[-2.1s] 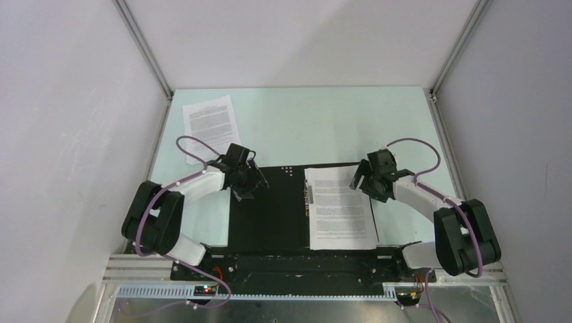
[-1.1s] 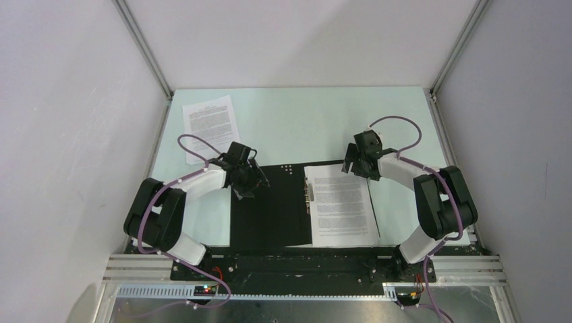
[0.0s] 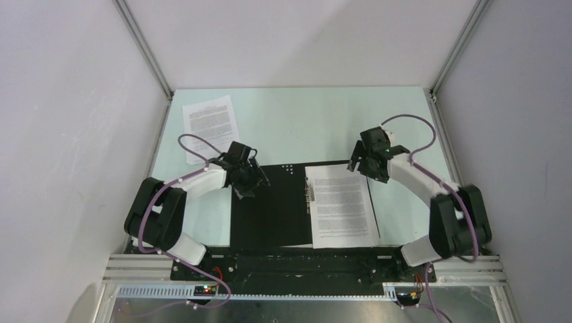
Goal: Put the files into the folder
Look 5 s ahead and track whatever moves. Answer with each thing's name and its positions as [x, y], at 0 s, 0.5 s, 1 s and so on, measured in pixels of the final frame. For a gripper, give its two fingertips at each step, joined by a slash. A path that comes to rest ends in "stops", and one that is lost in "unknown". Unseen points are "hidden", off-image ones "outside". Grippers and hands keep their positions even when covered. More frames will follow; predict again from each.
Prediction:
robot's left gripper: [254, 195]/[268, 184] [254, 195]/[268, 184] [254, 194]/[268, 184] [254, 194]/[268, 184] [254, 195]/[268, 184] [254, 194]/[268, 184] [254, 194]/[270, 183] [223, 163]/[239, 148] [177, 169]/[190, 150] [180, 171]/[190, 153] [183, 172]/[191, 157]
robot's right gripper: [352, 169]/[374, 177] [342, 230]/[350, 231] [335, 260]/[338, 260] [332, 256]/[336, 256] [335, 246]/[339, 247] [332, 245]/[336, 245] [326, 245]/[340, 247] [295, 191]/[315, 195] [262, 129]/[279, 134] [255, 130]/[271, 136] [252, 131]/[267, 138]

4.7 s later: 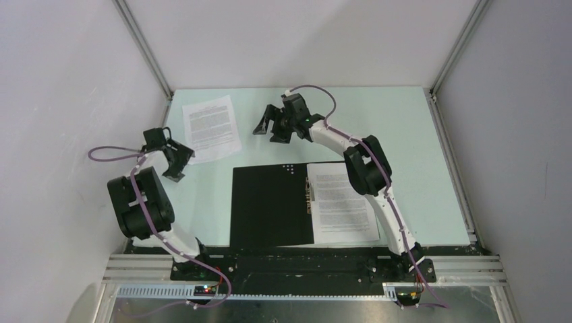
robot's left gripper: [183, 174]/[192, 157] [182, 165]/[188, 152] [186, 165]/[189, 156] [190, 162]/[190, 162] [203, 156]/[203, 156] [207, 152]/[207, 152] [210, 148]/[210, 148] [207, 160]/[210, 146] [208, 161]/[210, 152] [210, 160]/[211, 155] [215, 155]/[215, 155]
robot's right gripper: [254, 133]/[270, 139] [253, 129]/[267, 137] [255, 128]/[268, 136] [254, 128]/[268, 136] [255, 132]/[268, 141] [253, 133]/[266, 144] [246, 134]/[258, 147] [246, 136]/[257, 149] [251, 135]/[261, 149] stops

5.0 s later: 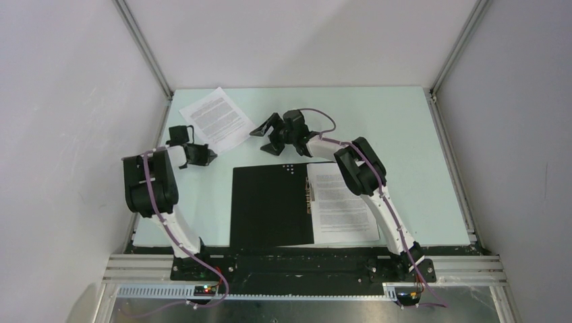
printed paper sheet: [218, 120] [220, 120] [223, 120] [229, 124] [247, 135] [265, 145] [271, 154] [275, 160] [281, 159] [285, 145] [294, 140]
robot's left gripper: [216, 155]/[216, 155] [223, 151]/[223, 151] [226, 150]/[226, 150] [227, 156]/[227, 156] [226, 166]/[231, 146] [244, 169]/[248, 148] [255, 173]/[258, 153] [259, 162]/[260, 161] [269, 149]/[269, 149] [282, 134]/[282, 134] [283, 130]/[283, 130]
robot's right gripper: [252, 134]/[262, 148] [244, 130]/[253, 144] [244, 127]/[251, 141] [251, 134]/[252, 136] [276, 140]/[276, 140] [290, 149]/[290, 149] [294, 156]/[294, 156] [300, 167]/[300, 167] [310, 169]/[322, 180] [317, 158]/[324, 162] [323, 159]/[324, 149]

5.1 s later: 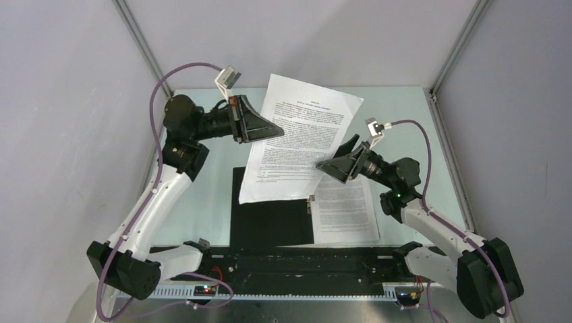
printed paper sheet: [297, 139] [303, 147] [309, 154] [329, 170] [336, 186] [342, 199] [340, 198] [340, 199] [341, 201] stops
robot's left gripper: [284, 130]/[284, 130] [287, 129]/[287, 129] [289, 139]/[290, 139] [299, 172]/[308, 169] [271, 194]/[281, 190] [263, 199]/[271, 196] stops
robot's right gripper: [317, 162]/[318, 153] [323, 166]/[320, 153] [319, 153]/[319, 153] [352, 176]/[352, 176] [363, 192]/[363, 192] [350, 185]/[350, 185] [347, 185]/[347, 185] [348, 186]/[348, 186] [345, 188]/[345, 188] [343, 188]/[360, 188] [362, 185]/[386, 193]

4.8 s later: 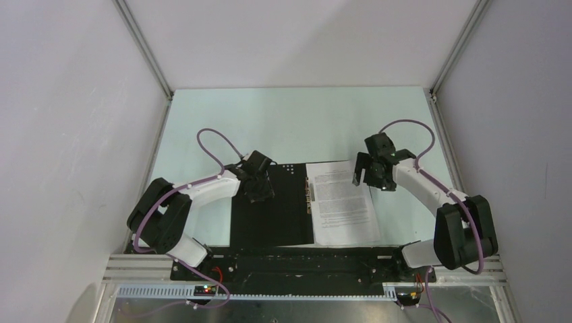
robot's left gripper: [263, 197]/[271, 195] [263, 198]/[272, 195] [263, 198]/[272, 195] [263, 198]/[272, 195] [264, 198]/[271, 195] [264, 198]/[272, 195] [264, 198]/[272, 195] [265, 197]/[273, 194] [250, 203]/[257, 200] stops
robot's right gripper: [357, 184]/[381, 188] [361, 196]/[384, 206] [354, 205]/[377, 217] [354, 206]/[376, 218] [354, 207]/[377, 219] [353, 209]/[375, 221] [353, 209]/[376, 221] [348, 201]/[371, 209] [314, 194]/[323, 193] [310, 195]/[318, 194] [311, 196]/[315, 196]

